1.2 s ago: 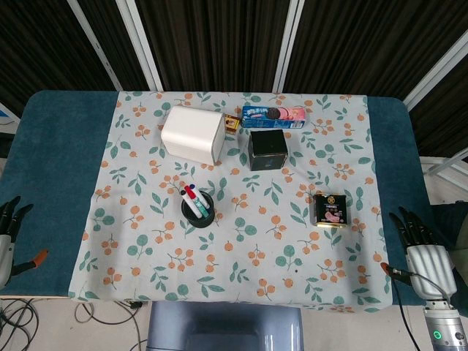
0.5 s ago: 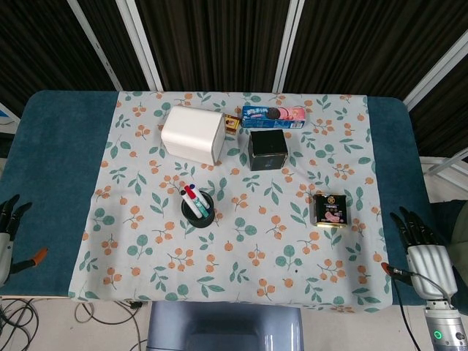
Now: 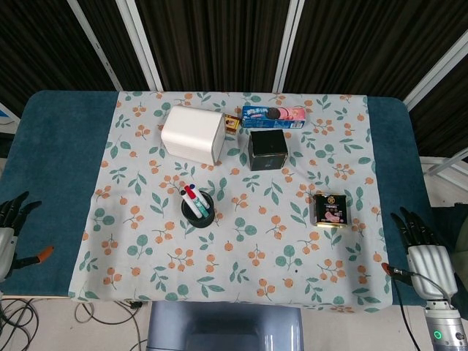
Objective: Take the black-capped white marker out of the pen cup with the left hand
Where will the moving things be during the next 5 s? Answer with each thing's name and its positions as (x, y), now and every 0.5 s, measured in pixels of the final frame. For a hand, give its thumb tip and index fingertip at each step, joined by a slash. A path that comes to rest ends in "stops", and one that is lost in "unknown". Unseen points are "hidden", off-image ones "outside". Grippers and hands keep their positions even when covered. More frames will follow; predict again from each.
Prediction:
left robot hand: (52, 247)/(40, 203) (95, 230)/(100, 193) (136, 209)/(141, 188) (162, 205)/(166, 187) (174, 202)/(177, 189) (179, 200)/(181, 189) (182, 199)/(184, 189) (184, 200)/(185, 190) stops

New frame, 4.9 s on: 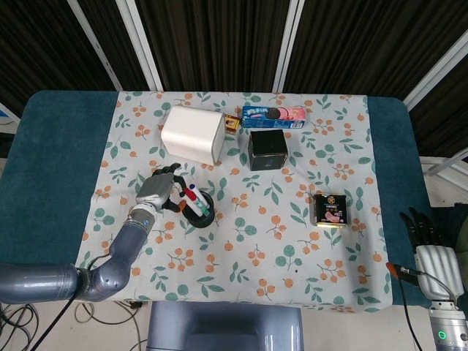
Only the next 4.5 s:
black-capped white marker: (192, 206) (194, 208) (176, 196) (156, 196) (153, 215) (164, 218) (166, 217) (167, 213) stops
blue and white marker: (200, 197) (199, 203) (192, 205) stops
left robot hand: (184, 202)/(184, 192) (187, 204)/(186, 197) (166, 193)/(167, 184) (145, 193)/(146, 184) (142, 210)/(144, 201) (155, 213)/(157, 205) (160, 212)/(163, 195) (143, 213)/(147, 179) (95, 221)/(95, 183) (66, 244)/(59, 205)

